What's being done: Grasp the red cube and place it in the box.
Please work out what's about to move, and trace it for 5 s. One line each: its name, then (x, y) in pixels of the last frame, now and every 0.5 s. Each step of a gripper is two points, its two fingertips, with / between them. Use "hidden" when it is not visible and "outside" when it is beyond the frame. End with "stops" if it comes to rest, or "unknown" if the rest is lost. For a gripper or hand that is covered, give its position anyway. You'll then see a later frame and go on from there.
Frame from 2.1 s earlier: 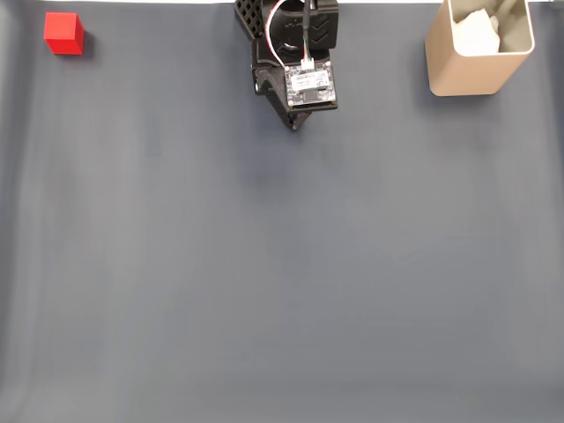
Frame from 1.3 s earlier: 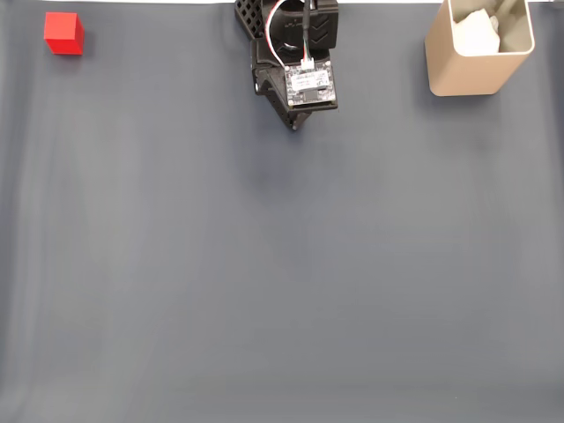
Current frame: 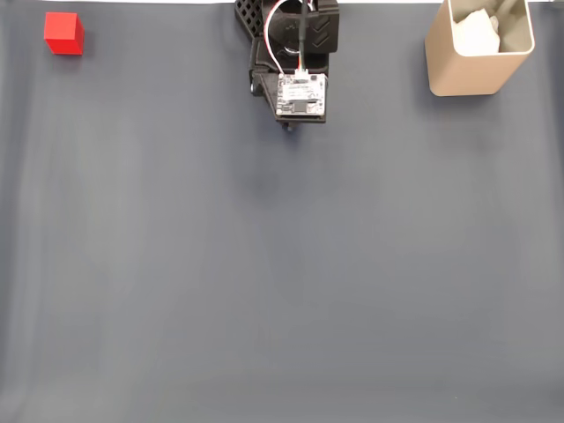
black robot gripper: (285, 129)/(291, 130) (287, 140)/(292, 141) (260, 146)/(266, 148) (192, 128)/(198, 133) (125, 90)/(128, 95) (77, 67)/(79, 72) (40, 45)/(42, 50) (54, 20)/(55, 27) (88, 7)/(88, 28) (95, 4)/(97, 53) (88, 8)/(87, 69)

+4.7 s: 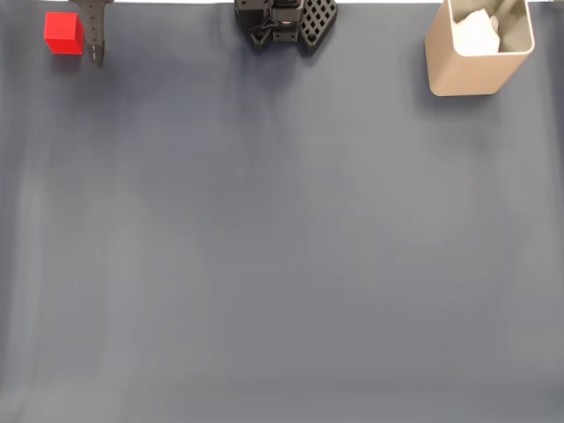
red cube: (64, 34) (64, 32) (64, 30) (64, 29) (64, 35) (64, 38) (64, 38) (64, 38) (64, 38) (64, 41) (65, 46)
black robot gripper: (95, 5)/(99, 67) (83, 9)/(79, 70) (71, 13)/(60, 73) (61, 15)/(44, 74) (61, 14)/(46, 71) (70, 16)/(60, 74) (88, 24)/(84, 85) (85, 26)/(80, 90) (82, 28)/(76, 96) (76, 31)/(67, 99) (70, 34)/(58, 101)

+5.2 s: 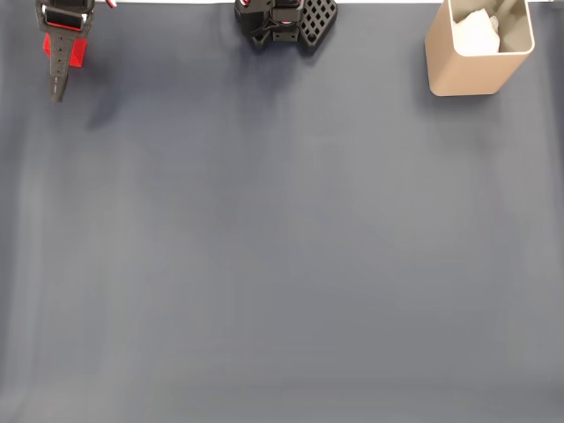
red cube: (65, 47) (65, 47) (63, 48) (66, 49) (64, 55) (90, 92) (116, 130) (194, 151) (283, 167) (350, 141) (411, 104)
black robot gripper: (70, 35)/(56, 101) (68, 36)/(58, 81) (65, 36)/(56, 63) (67, 37)/(60, 65) (65, 42)/(59, 72) (84, 78)/(93, 112) (104, 114)/(126, 151) (176, 142)/(211, 166) (262, 167)/(308, 175) (333, 146)/(374, 141) (399, 113)/(432, 95)

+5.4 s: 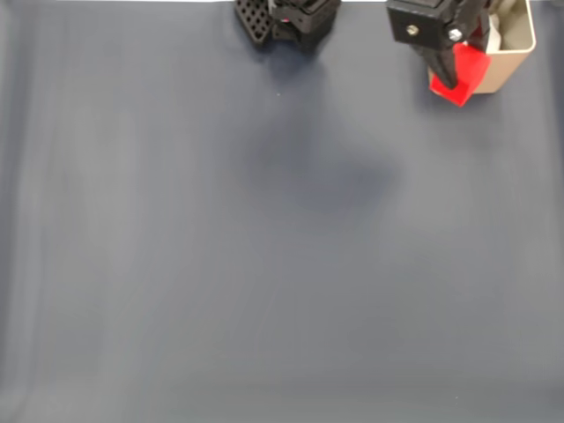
red cube: (460, 74) (474, 48) (487, 21) (495, 2) (499, 1) (498, 5) (478, 27) (463, 44) (463, 46) (464, 46) hidden
black robot gripper: (452, 87)/(478, 58) (469, 58)/(489, 36) (486, 28)/(499, 15) (495, 8)/(504, 0) outside outside outside (511, 7)/(520, 0) (513, 8)/(521, 0) (511, 21)/(521, 0) (493, 76)/(500, 66)

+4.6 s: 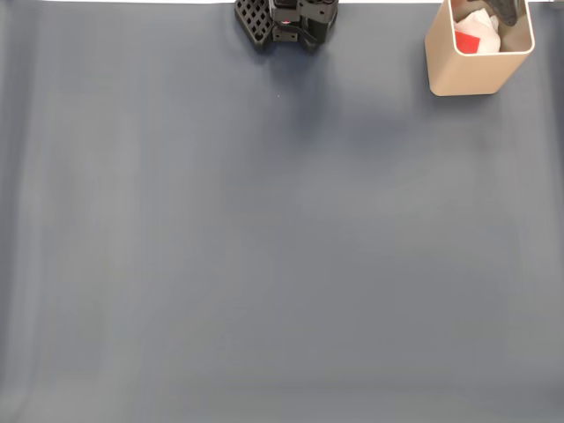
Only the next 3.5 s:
black robot gripper: (510, 25)/(521, 0) (489, 89)/(495, 83) (398, 135)/(405, 131) (307, 181)/(315, 179) (283, 163)/(291, 164) (279, 154)/(285, 154) (282, 143)/(288, 143) (285, 132)/(290, 132)

